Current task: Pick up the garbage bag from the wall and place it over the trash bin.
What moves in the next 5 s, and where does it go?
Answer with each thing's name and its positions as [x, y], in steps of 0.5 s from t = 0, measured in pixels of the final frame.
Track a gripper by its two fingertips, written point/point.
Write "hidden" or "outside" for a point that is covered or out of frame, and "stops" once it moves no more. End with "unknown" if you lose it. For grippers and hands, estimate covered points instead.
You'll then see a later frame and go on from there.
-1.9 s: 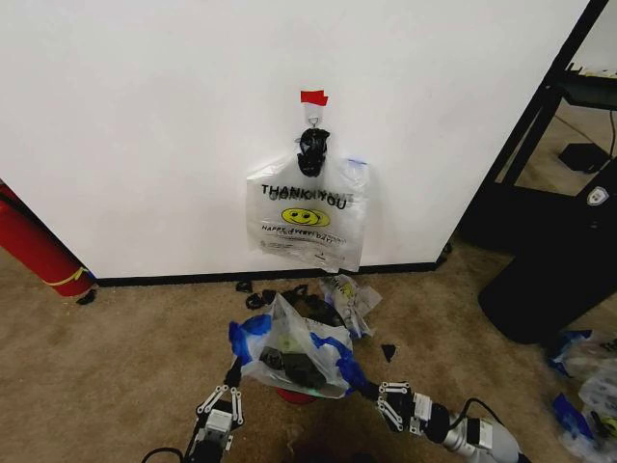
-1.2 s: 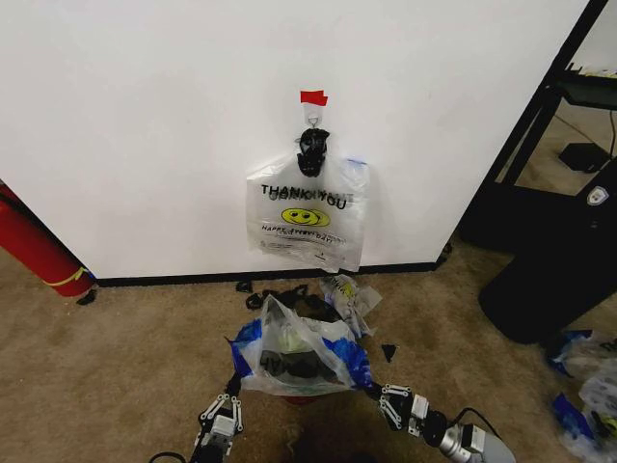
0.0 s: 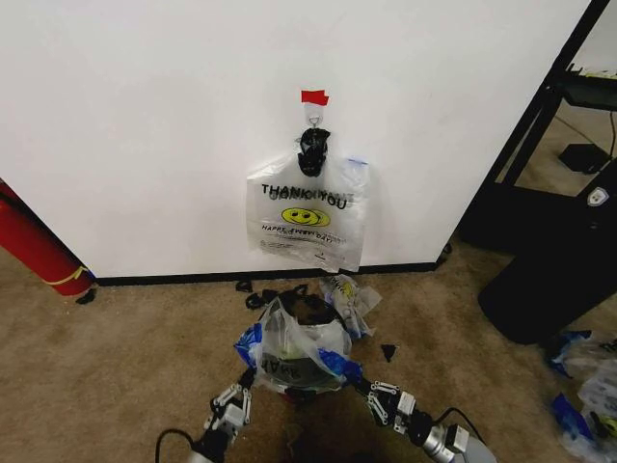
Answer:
robot's left gripper: [252, 364]/[252, 364] [259, 345]/[259, 345] [253, 347]/[254, 347] [245, 341]/[252, 349] [223, 338]/[241, 366] [217, 319]/[233, 360] [221, 327]/[239, 361] [231, 349]/[242, 389] [223, 347]/[231, 389] [208, 256]/[228, 292] [296, 260]/[312, 293]
robot's right gripper: [349, 377]/[349, 377] [351, 379]/[350, 379] [354, 377]/[354, 377] [363, 366]/[358, 376] [391, 357]/[379, 389] [389, 341]/[374, 383] [383, 337]/[368, 379] [380, 339]/[365, 383] [380, 339]/[365, 384] [414, 292]/[387, 319] [434, 251]/[397, 267]

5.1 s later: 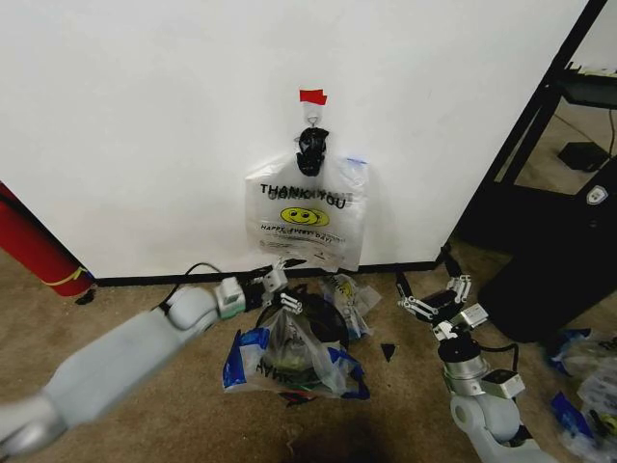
clear plastic bag with blue handles: [292, 358] [292, 360] [292, 361] [295, 361] [301, 355] [299, 335] [301, 322] [304, 336] [308, 340] stops
red trash bin with black rim: [303, 347] [303, 347] [303, 347] [303, 347] [300, 338] [289, 321] [284, 322] [287, 338] [288, 341] stops
robot's left gripper: [304, 261]/[318, 293] [311, 276]/[312, 309] [317, 282]/[315, 312] [316, 297]/[314, 309] [305, 299]/[305, 301] [270, 286]/[270, 286] [249, 298]/[249, 298] [248, 327]/[249, 327] [246, 334]/[253, 332] [219, 297]/[247, 292] [228, 300]/[266, 297]
robot's right gripper: [438, 250]/[399, 267] [459, 241]/[418, 254] [466, 240]/[424, 253] [464, 242]/[421, 255] [460, 243]/[417, 257] [449, 244]/[406, 261] [434, 248]/[392, 266] [435, 253]/[393, 272] [424, 261]/[385, 278] [379, 307]/[350, 313] [343, 322]/[319, 324]

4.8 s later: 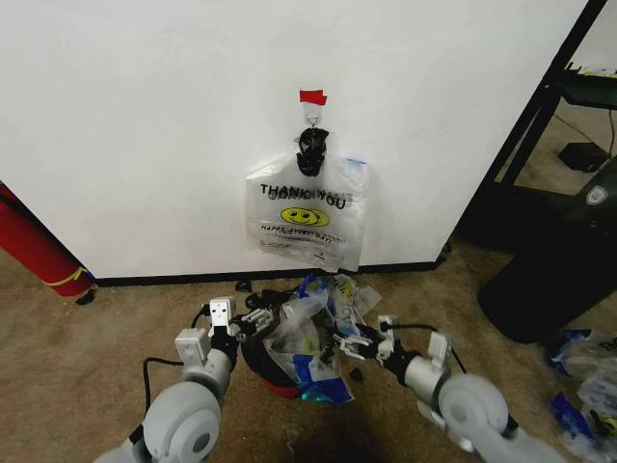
clear plastic bag with blue handles: [308, 342] [308, 342] [311, 342] [317, 341] [326, 332] [328, 323] [326, 320] [324, 316] [316, 310] [311, 307] [312, 300]
red trash bin with black rim: [289, 343] [289, 343] [293, 342] [296, 344] [301, 338] [300, 330] [298, 328] [299, 326] [304, 325] [306, 318] [310, 305]
robot's left gripper: [230, 298]/[268, 295] [227, 300]/[266, 298] [226, 305]/[265, 303] [222, 305]/[262, 303] [244, 295]/[286, 304] [293, 291]/[327, 320] [300, 293]/[321, 308] [306, 295]/[307, 297] [272, 280]/[272, 280] [249, 278]/[249, 278] [258, 281]/[258, 281]
robot's right gripper: [355, 326]/[330, 329] [343, 323]/[317, 325] [337, 329]/[321, 330] [327, 329]/[325, 329] [334, 310]/[334, 310] [339, 302]/[339, 302] [337, 298]/[337, 298] [337, 297]/[337, 297] [343, 298]/[342, 298] [346, 291]/[346, 291] [349, 282]/[348, 282]

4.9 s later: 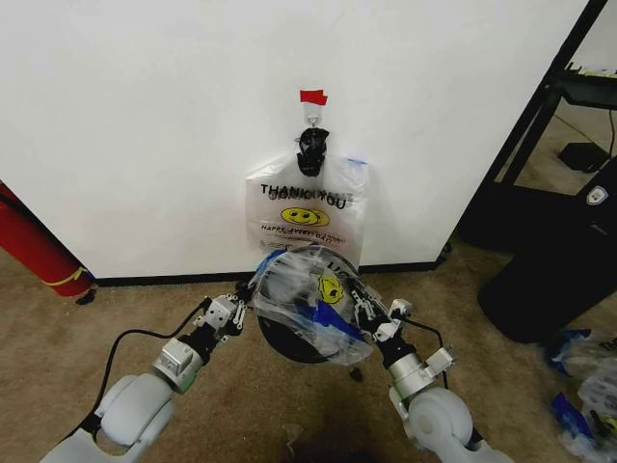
clear plastic bag with blue handles: [312, 301] [312, 298] [306, 301] [298, 308] [292, 313] [293, 311] [299, 305] [303, 304] [306, 302] stops
red trash bin with black rim: [309, 306] [313, 300] [309, 304] [302, 313] [295, 318] [295, 316] [301, 309] [306, 300] [310, 296] stops
robot's left gripper: [254, 283]/[254, 283] [235, 280]/[250, 288] [206, 262]/[244, 277] [279, 298]/[301, 339] [290, 312]/[304, 346] [301, 330]/[305, 340] [303, 355]/[303, 355] [294, 373]/[294, 373] [280, 360]/[280, 360] [261, 346]/[262, 358] [255, 353]/[252, 392]
robot's right gripper: [350, 281]/[350, 281] [352, 280]/[352, 280] [350, 287]/[349, 287] [338, 287]/[337, 287] [330, 289]/[330, 289] [330, 288]/[330, 288] [341, 284]/[341, 284] [348, 279]/[348, 279] [346, 279]/[345, 279] [348, 279]/[348, 279] [352, 280]/[352, 280]

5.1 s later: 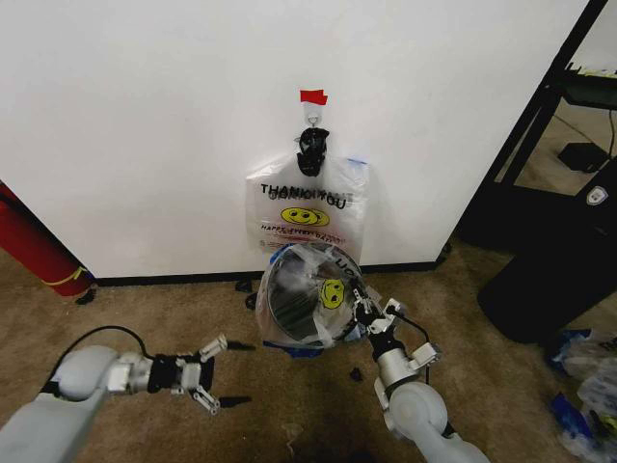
clear plastic bag with blue handles: [309, 298] [303, 299] [293, 305] [294, 305] [284, 317] [274, 328] [271, 332] [270, 333] [268, 334] [265, 335] [262, 336]
red trash bin with black rim: [314, 294] [305, 298] [293, 307] [295, 307] [284, 316] [274, 326] [271, 328] [270, 329] [269, 329] [267, 330] [264, 331]
robot's left gripper: [251, 345]/[248, 392] [278, 279]/[306, 300] [298, 304]/[307, 305] [293, 308]/[294, 308] [290, 317]/[290, 317] [281, 305]/[281, 305] [272, 299]/[272, 299] [269, 294]/[269, 294] [276, 298]/[276, 298] [279, 313]/[279, 313] [273, 291]/[273, 291]
robot's right gripper: [353, 282]/[353, 282] [339, 284]/[339, 284] [334, 285]/[334, 285] [335, 284]/[334, 285] [326, 289]/[326, 289] [314, 304]/[314, 304] [310, 304]/[309, 304] [303, 309]/[303, 309] [310, 306]/[309, 306] [322, 297]/[322, 298] [313, 305]/[312, 305]

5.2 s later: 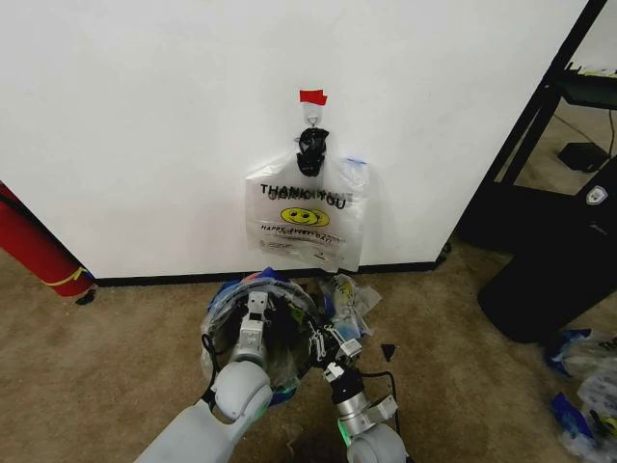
clear plastic bag with blue handles: [260, 337] [260, 334] [274, 324] [299, 305] [309, 295] [305, 294] [304, 295] [303, 297] [307, 296] stops
red trash bin with black rim: [263, 332] [263, 330] [276, 322] [301, 302] [315, 290] [312, 290] [309, 292] [306, 294] [309, 291] stops
robot's left gripper: [263, 283]/[263, 283] [262, 281]/[262, 282] [276, 302]/[276, 302] [271, 311]/[278, 316] [244, 317]/[269, 336] [254, 325]/[263, 331] [257, 328]/[257, 328] [261, 320]/[262, 321] [253, 318]/[269, 335] [251, 333]/[280, 363] [284, 341]/[302, 369]
robot's right gripper: [308, 307]/[308, 308] [306, 307]/[306, 307] [316, 300]/[316, 300] [345, 288]/[344, 287] [357, 286]/[357, 286] [351, 283]/[351, 283] [352, 284]/[351, 284] [345, 289]/[345, 289] [348, 287]/[347, 287] stops

